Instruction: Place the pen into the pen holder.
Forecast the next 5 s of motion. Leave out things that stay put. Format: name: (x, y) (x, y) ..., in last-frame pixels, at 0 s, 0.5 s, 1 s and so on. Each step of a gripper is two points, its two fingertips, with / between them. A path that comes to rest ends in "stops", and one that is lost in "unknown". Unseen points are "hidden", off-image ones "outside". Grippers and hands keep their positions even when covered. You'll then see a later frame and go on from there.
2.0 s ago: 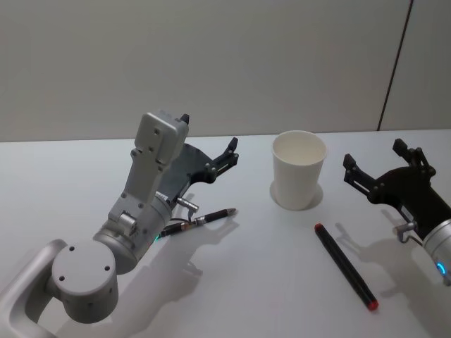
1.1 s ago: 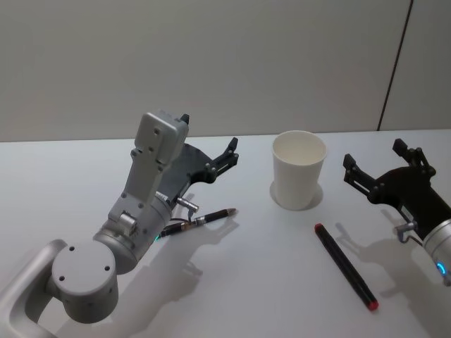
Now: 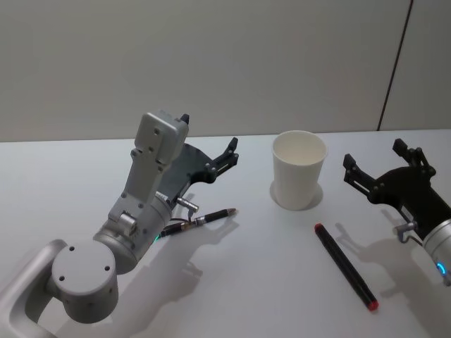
robot's left gripper: (187, 119)/(232, 142) (185, 120)/(230, 143) (179, 126)/(224, 150) (182, 134)/(223, 162) (184, 149)/(221, 179) (183, 162)/(215, 192) (183, 177)/(211, 209) (179, 192)/(204, 223) (177, 200)/(202, 229) (176, 202)/(200, 232) (176, 203)/(200, 233)

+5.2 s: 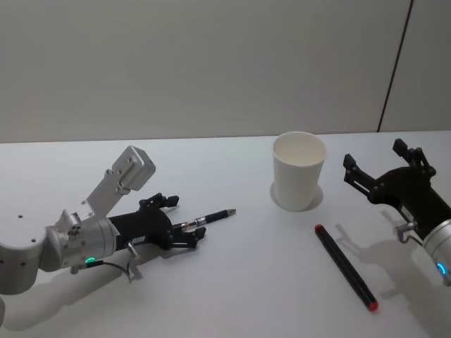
black and silver ballpoint pen: (194, 223) (194, 223) (194, 223) (193, 224) (192, 226) (191, 224) (187, 197) (186, 175) (190, 159) (217, 162) (251, 173)
robot's left gripper: (175, 203)/(200, 233) (176, 205)/(199, 234) (177, 206)/(198, 233) (184, 215)/(197, 233) (188, 226)/(192, 232) (186, 223)/(189, 228) (182, 198)/(186, 203) (174, 173)/(179, 177) (181, 159)/(187, 164) (211, 165)/(217, 170) (245, 174)/(250, 181)

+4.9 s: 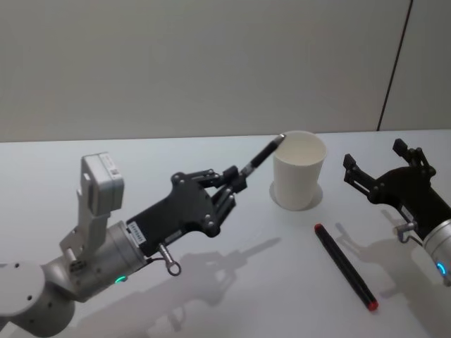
black and silver ballpoint pen: (246, 172) (268, 175) (278, 175) (282, 175) stops
robot's left gripper: (239, 173)/(244, 180) (261, 176)/(266, 183) (271, 176)/(276, 183) (274, 176)/(279, 183) stops
robot's right gripper: (347, 156)/(395, 141) (347, 156)/(395, 141) (347, 156)/(394, 141) (344, 157)/(389, 143) (345, 165)/(382, 154) (340, 173)/(364, 169) (324, 168)/(343, 170) (300, 162)/(321, 164) (281, 157)/(303, 158) (275, 151)/(296, 152) (277, 147)/(295, 148)

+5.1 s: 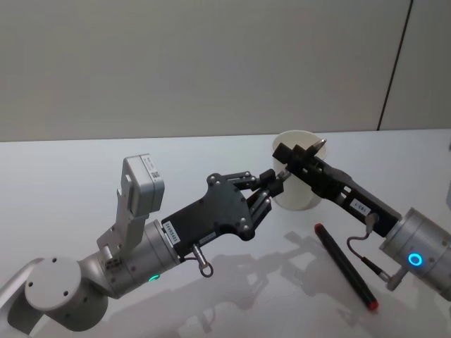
black and silver ballpoint pen: (283, 175) (283, 175) (284, 176) (285, 177) (285, 177) (302, 160) (324, 138) (345, 104) (350, 92) (338, 104) (321, 122)
robot's left gripper: (275, 176)/(280, 183) (275, 176)/(280, 183) (275, 176)/(280, 183) (271, 166)/(289, 190) (263, 158)/(296, 200) stops
robot's right gripper: (279, 147)/(294, 147) (285, 147)/(291, 147) (287, 148)/(290, 148) (288, 148)/(291, 148) (287, 148)/(291, 148) (297, 140)/(301, 140) (327, 111)/(332, 110) (352, 70)/(359, 69) (352, 62)/(359, 59) (334, 79)/(341, 75) (316, 97)/(323, 94)

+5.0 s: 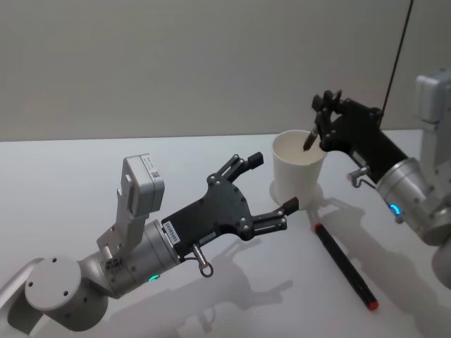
black and silver ballpoint pen: (321, 122) (307, 145) (292, 155) (296, 159) (302, 160) stops
robot's left gripper: (263, 158)/(296, 201) (263, 158)/(296, 201) (263, 158)/(296, 201) (263, 158)/(296, 201) (262, 157)/(296, 200) (248, 146)/(285, 182) (226, 134)/(267, 164) (199, 123)/(243, 148) (187, 118)/(233, 142) stops
robot's right gripper: (316, 97)/(323, 94) (300, 108)/(310, 103) (286, 113)/(314, 101) (284, 109)/(327, 93) (299, 101)/(342, 87) (319, 124)/(364, 110) (341, 150)/(389, 135) (347, 156)/(395, 141) (346, 156)/(394, 141) (349, 161)/(396, 146) (355, 177)/(403, 160)

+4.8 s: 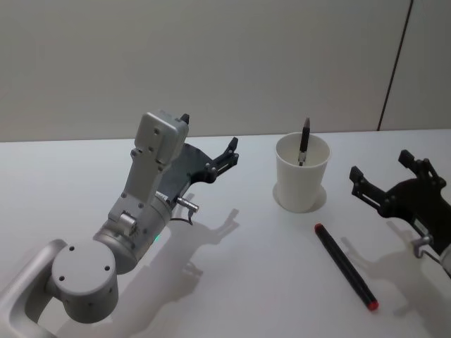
robot's right gripper: (353, 169)/(400, 153) (358, 188)/(405, 169) (361, 203)/(407, 183) (356, 223)/(402, 205) (353, 250)/(399, 231) (345, 257)/(390, 237) (331, 257)/(376, 238) (323, 256)/(368, 238) (316, 253)/(360, 235) stops

